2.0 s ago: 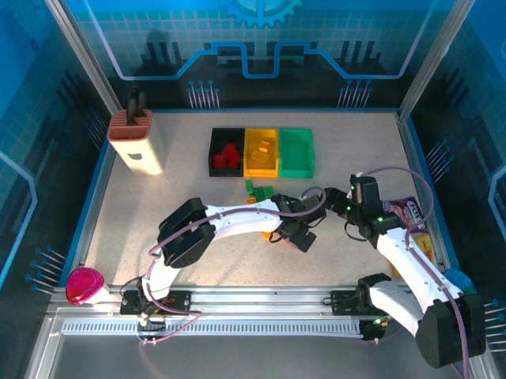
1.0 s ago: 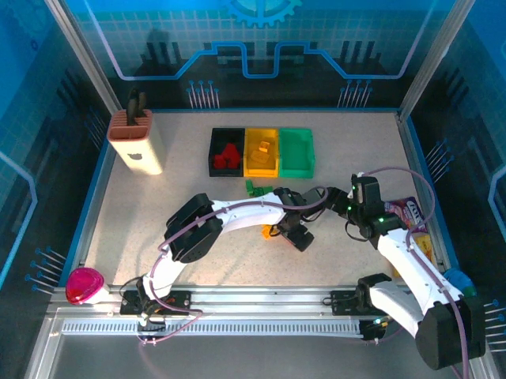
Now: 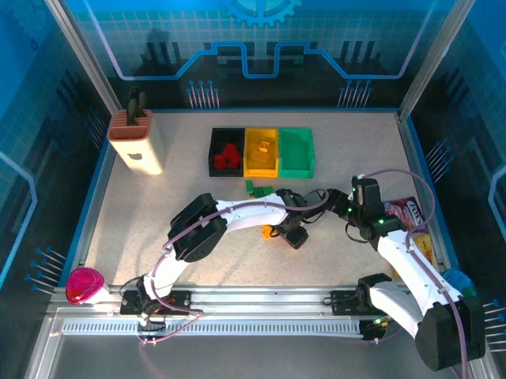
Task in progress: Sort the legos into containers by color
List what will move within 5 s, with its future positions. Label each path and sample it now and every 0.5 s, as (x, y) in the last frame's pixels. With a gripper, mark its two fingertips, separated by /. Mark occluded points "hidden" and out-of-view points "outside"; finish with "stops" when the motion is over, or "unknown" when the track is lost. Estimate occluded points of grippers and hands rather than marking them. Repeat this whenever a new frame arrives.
robot's left gripper: (282, 230)/(294, 241) (246, 177)/(262, 182) (217, 151)/(233, 150) (216, 137)/(238, 134) (225, 162)/(248, 162) (230, 192)/(250, 193) (231, 200)/(248, 199) (241, 201)/(254, 200) (244, 203)/(253, 202) (245, 200)/(250, 199) (249, 170)/(254, 170)
robot's right gripper: (326, 196)/(344, 205) (327, 198)/(345, 207) (327, 198)/(344, 207) (327, 196)/(345, 205) (321, 198)/(338, 206) (296, 199)/(315, 202) (282, 197)/(301, 196) (286, 200)/(305, 198) (287, 200)/(306, 198) (290, 196)/(309, 195) (292, 198)/(311, 197)

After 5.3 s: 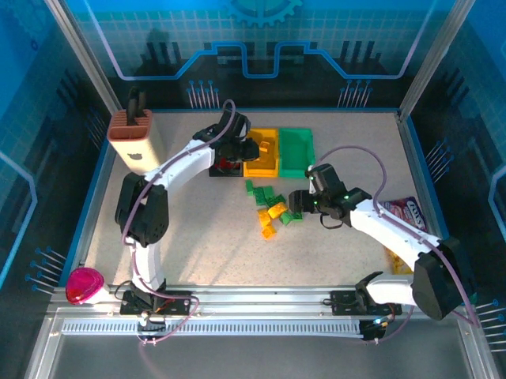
small yellow lego brick: (268, 232) (268, 232) (268, 232) (268, 232) hidden hidden hidden hidden hidden hidden (259, 152)
robot's left gripper: (250, 155)/(255, 154) (251, 144)/(264, 143) (240, 151)/(256, 149) (225, 176)/(240, 174) (217, 188)/(231, 186) (215, 191)/(229, 189) (214, 203)/(227, 202) (216, 215)/(229, 213) (216, 216)/(229, 215) (219, 219)/(232, 218) (221, 219)/(234, 218)
robot's right gripper: (294, 201)/(313, 200) (294, 200)/(314, 199) (289, 208)/(308, 205) (271, 234)/(289, 227) (259, 233)/(276, 226) (263, 235)/(273, 231) (251, 204)/(261, 200) (252, 156)/(262, 154) (252, 163)/(270, 158) (269, 195)/(287, 189) (267, 206)/(285, 199)

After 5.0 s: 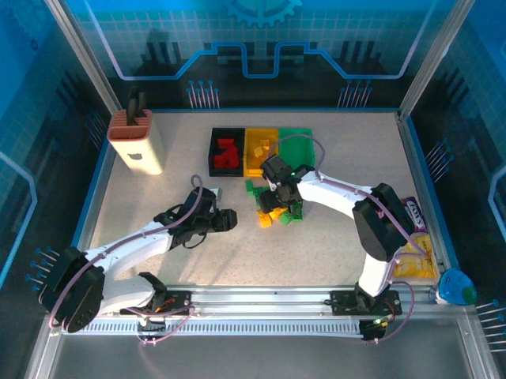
long yellow lego brick: (277, 210) hidden hidden hidden hidden hidden (265, 161) hidden hidden hidden (265, 161)
long yellow lego brick: (264, 218) (264, 218) (262, 218) (262, 218) (262, 218) (262, 218) hidden hidden hidden hidden (268, 149)
robot's left gripper: (221, 219)/(234, 218) (223, 218)/(236, 217) (223, 218)/(236, 217) (225, 216)/(238, 215) (222, 217)/(236, 217) (232, 222)/(247, 224) (250, 219)/(265, 222) (254, 217)/(268, 219) (252, 215)/(260, 218) (253, 162)/(261, 163) (246, 149)/(267, 150)
robot's right gripper: (267, 206)/(285, 199) (270, 216)/(288, 209) (270, 216)/(285, 210) (264, 182)/(279, 178) (254, 158)/(272, 154) (258, 165)/(281, 159) (272, 181)/(294, 177) (280, 188)/(302, 185) (288, 190)/(310, 190) (295, 200)/(316, 200) (298, 203)/(320, 203)

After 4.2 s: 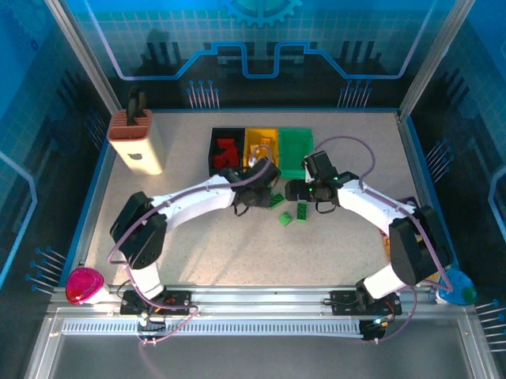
green lego brick: hidden hidden (249, 187) hidden hidden hidden hidden hidden hidden (290, 162) (290, 162)
robot's left gripper: (253, 196)/(262, 198) (257, 155)/(266, 155) (240, 162)/(260, 164) (236, 186)/(253, 187) (241, 191)/(252, 191) (245, 193)/(249, 194) (269, 166)/(274, 167) (287, 155)/(292, 156) (281, 151)/(301, 153) (260, 167)/(278, 169) (242, 187)/(259, 190)
robot's right gripper: (290, 193)/(312, 192) (297, 203)/(319, 203) (298, 203)/(320, 203) (294, 204)/(316, 204) (294, 204)/(316, 204) (295, 204)/(317, 205) (316, 200)/(338, 205) (323, 204)/(345, 210) (322, 205)/(344, 210) (306, 210)/(327, 212) (296, 210)/(315, 212)

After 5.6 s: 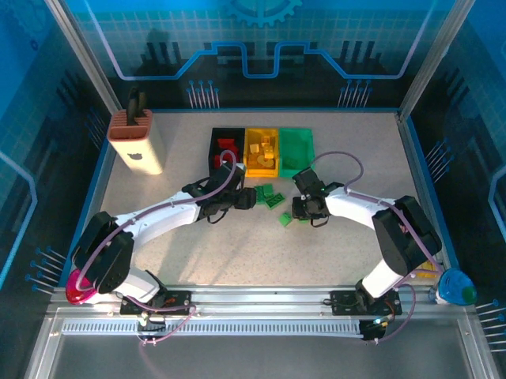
long green lego brick: (304, 212) hidden (294, 154) stops
long green lego brick: (259, 195) (259, 195) (259, 195) (259, 195) (259, 195) (258, 196) (253, 198) (241, 205) (242, 205) (244, 203) hidden
robot's left gripper: (235, 195)/(251, 196) (231, 204)/(246, 205) (228, 218)/(243, 219) (228, 216)/(245, 217) (237, 199)/(254, 198) (247, 192)/(259, 191) (248, 195)/(255, 195) (229, 195)/(245, 194) (232, 203)/(249, 203) (242, 201)/(250, 201) (270, 160)/(278, 161)
robot's right gripper: (298, 212)/(306, 212) (294, 181)/(303, 180) (292, 148)/(304, 148) (289, 165)/(309, 163) (296, 184)/(315, 183) (299, 197)/(318, 198) (301, 200)/(320, 201) (300, 198)/(318, 200) (300, 197)/(319, 199) (302, 199)/(320, 201) (317, 200)/(336, 204)

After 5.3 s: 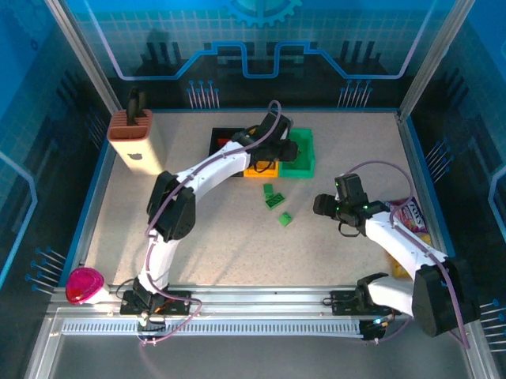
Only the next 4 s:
small green lego brick: (285, 219) (285, 219) (285, 219) hidden hidden hidden hidden (296, 157) (296, 157)
robot's left gripper: (284, 151)/(292, 152) (292, 146)/(309, 149) (272, 158)/(289, 162) (247, 179)/(264, 181) (236, 188)/(253, 189) (231, 199)/(247, 199) (230, 216)/(246, 216) (230, 215)/(247, 216) (246, 197)/(264, 197)
robot's right gripper: (319, 204)/(338, 209) (320, 206)/(339, 210) (302, 215)/(322, 216) (280, 216)/(299, 214) (282, 222)/(291, 220) (294, 183)/(302, 183) (293, 143)/(302, 143) (292, 154)/(312, 153) (300, 181)/(319, 183)

